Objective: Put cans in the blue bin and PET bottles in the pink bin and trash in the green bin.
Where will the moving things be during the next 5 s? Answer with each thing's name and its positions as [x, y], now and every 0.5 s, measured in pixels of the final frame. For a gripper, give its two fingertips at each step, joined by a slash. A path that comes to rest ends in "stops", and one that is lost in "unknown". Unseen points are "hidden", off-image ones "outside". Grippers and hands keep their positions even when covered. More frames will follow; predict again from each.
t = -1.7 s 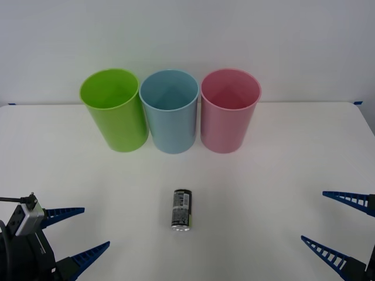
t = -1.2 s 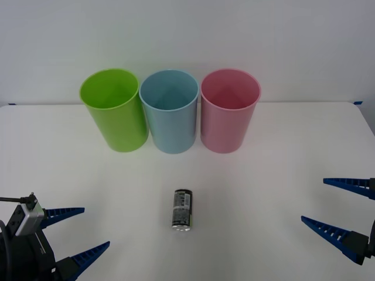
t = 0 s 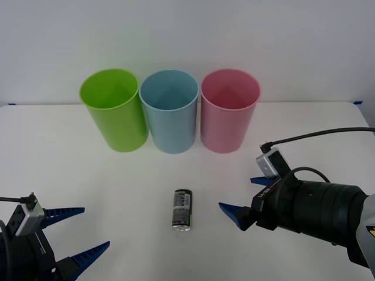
black Pepsi can: [182, 210] [182, 210] [182, 210] [182, 210] [182, 210] [182, 210] [182, 210] [182, 210] [180, 204] [176, 197] [173, 189]
robot's right gripper: [223, 203]/[252, 181] [207, 209]/[236, 186] [195, 215]/[225, 192] [182, 217]/[212, 196] [174, 217]/[203, 198] [169, 218]/[197, 199] [167, 219]/[195, 201] [163, 219]/[191, 202] [170, 214]/[182, 206] [177, 211]/[178, 209] [171, 191]/[172, 190]

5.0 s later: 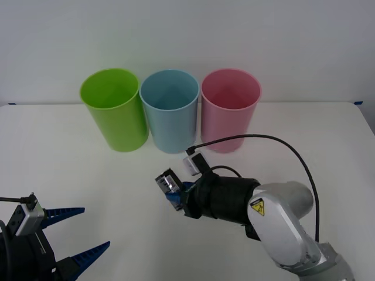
black Pepsi can: [173, 189] [197, 174] [225, 158] [216, 104] [190, 55] [161, 40] [156, 48] [163, 61] [164, 69] [171, 106] hidden
robot's right gripper: [171, 191]/[172, 190] [193, 174]/[194, 172] [227, 162]/[228, 161] [217, 108]/[218, 106] [188, 55]/[190, 54] [157, 36]/[159, 35] [155, 51]/[156, 50] [161, 63]/[163, 62] [160, 72]/[165, 69] [148, 82]/[174, 61] [144, 66]/[173, 45]

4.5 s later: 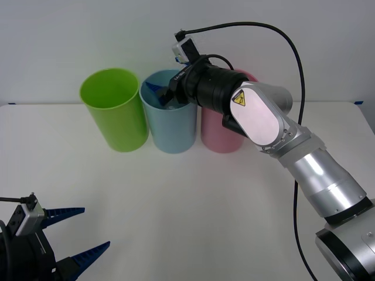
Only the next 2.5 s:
robot's right gripper: [147, 83]/[174, 61] [143, 62]/[173, 42] [189, 65]/[216, 38] [243, 151]/[263, 111] [269, 211]/[286, 165] [282, 248]/[296, 199]

